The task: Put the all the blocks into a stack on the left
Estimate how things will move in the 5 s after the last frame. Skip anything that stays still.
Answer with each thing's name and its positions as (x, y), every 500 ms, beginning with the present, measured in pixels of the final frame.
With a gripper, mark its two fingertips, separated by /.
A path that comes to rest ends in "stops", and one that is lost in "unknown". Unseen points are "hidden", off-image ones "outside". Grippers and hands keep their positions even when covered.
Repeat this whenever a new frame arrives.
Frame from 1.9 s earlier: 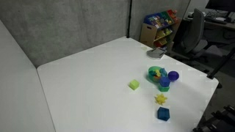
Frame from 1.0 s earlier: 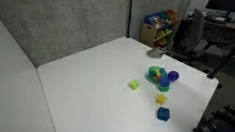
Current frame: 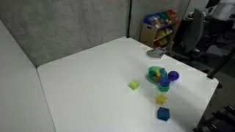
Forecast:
blue block: (165, 82) (165, 82) (165, 82) (165, 82) (165, 82) (165, 82) (164, 81) (163, 80) (159, 77) (151, 73) (145, 73)
gripper: (205, 52)/(197, 56) (190, 57)/(182, 61) (182, 67)/(173, 70) (178, 76)/(168, 79) (174, 77)/(164, 80) (170, 78)/(160, 81) (168, 80)/(160, 83) (167, 80)/(161, 82) (162, 76)/(157, 77) (154, 71)/(150, 73) (145, 70)/(142, 72)

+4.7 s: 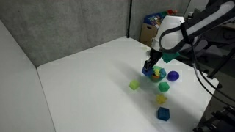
blue block: (148, 71) (143, 74) (138, 77) (137, 79) stops
gripper: (150, 69)/(146, 71) (143, 72)/(139, 74) (140, 75)/(137, 78) (138, 76)/(135, 79) (138, 77)/(134, 80) (138, 78)/(134, 81) (139, 76)/(133, 81) (142, 71)/(135, 76) (153, 69)/(146, 74) (168, 74)/(160, 79) (178, 81)/(168, 85)

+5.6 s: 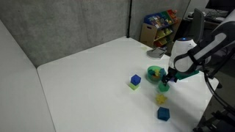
green block: (164, 87) (164, 87) (164, 87) (164, 86) (162, 83) (154, 74) (149, 71) (143, 69) (140, 71) (139, 72) (138, 74)
gripper: (175, 82)/(165, 86) (172, 83)/(162, 86) (169, 85)/(161, 87) (167, 86)/(162, 87) (166, 82)/(160, 84) (158, 71)/(153, 73) (149, 65)/(145, 68) (145, 66)/(141, 69) (143, 68)/(139, 72) (141, 69)/(138, 73) (141, 71)/(137, 74)

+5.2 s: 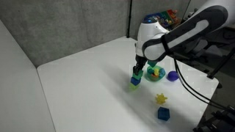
gripper: (140, 71)/(137, 75) (140, 72)/(136, 76) (140, 72)/(136, 76) (141, 69)/(134, 75) (143, 67)/(136, 73) (152, 72)/(145, 79) (161, 83)/(153, 89) (165, 91)/(156, 97) (166, 92)/(157, 99) (168, 98)/(157, 105) (171, 103)/(159, 108)

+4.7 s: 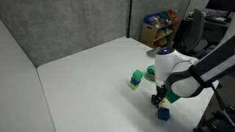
dark teal block: (163, 114) (163, 114) (163, 114) (163, 114) (164, 114) (161, 110) (155, 102) (151, 95) (149, 86) (147, 76) (146, 67)
gripper: (169, 100)/(158, 106) (172, 104)/(160, 109) (171, 107)/(159, 111) (170, 108)/(158, 112) (169, 110)/(160, 112) (166, 107)/(158, 109) (160, 98)/(152, 100) (155, 90)/(148, 93) (152, 81)/(144, 84) (150, 72)/(143, 75) (149, 62)/(142, 65)

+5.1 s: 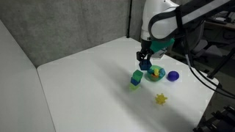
dark teal block: (145, 65) (144, 64) (143, 65) (141, 66) (139, 65) (136, 64) (137, 65) (140, 66) (141, 67) stops
gripper: (148, 60)/(142, 64) (147, 60)/(141, 64) (146, 61)/(140, 65) (143, 60)/(138, 65) (140, 59)/(136, 64) (137, 58)/(134, 64) (136, 60)/(135, 66) (140, 61)/(139, 67) (140, 61)/(139, 67) stops

